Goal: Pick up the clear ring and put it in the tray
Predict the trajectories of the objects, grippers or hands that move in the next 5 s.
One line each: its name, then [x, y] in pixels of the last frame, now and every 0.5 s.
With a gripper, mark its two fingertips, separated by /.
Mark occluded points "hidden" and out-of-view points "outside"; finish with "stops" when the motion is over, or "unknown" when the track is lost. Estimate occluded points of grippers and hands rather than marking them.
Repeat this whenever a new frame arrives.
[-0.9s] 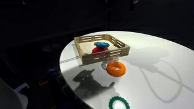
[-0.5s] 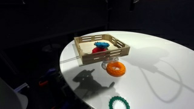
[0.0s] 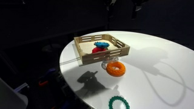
clear ring: [110, 64] [110, 64] [110, 64] [110, 63] [110, 62] [110, 61] [110, 60] [111, 58] [113, 53] [115, 49] [117, 44]
gripper: [133, 20]/[112, 18] [132, 43]/[112, 39] [130, 56]/[111, 50] [130, 57]/[111, 51] [128, 59]/[111, 53] [120, 61]/[110, 57] [117, 62]/[112, 60] [118, 61]/[114, 60] [123, 51]/[118, 50] [126, 44]/[121, 43] [126, 45]/[121, 43]

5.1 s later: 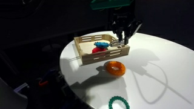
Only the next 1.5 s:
clear ring: [118, 43] [112, 42] [108, 43] [109, 47]
gripper: [126, 45]/[121, 43] [121, 44]/[116, 43] [112, 42]/[107, 42] [115, 39]/[103, 37]

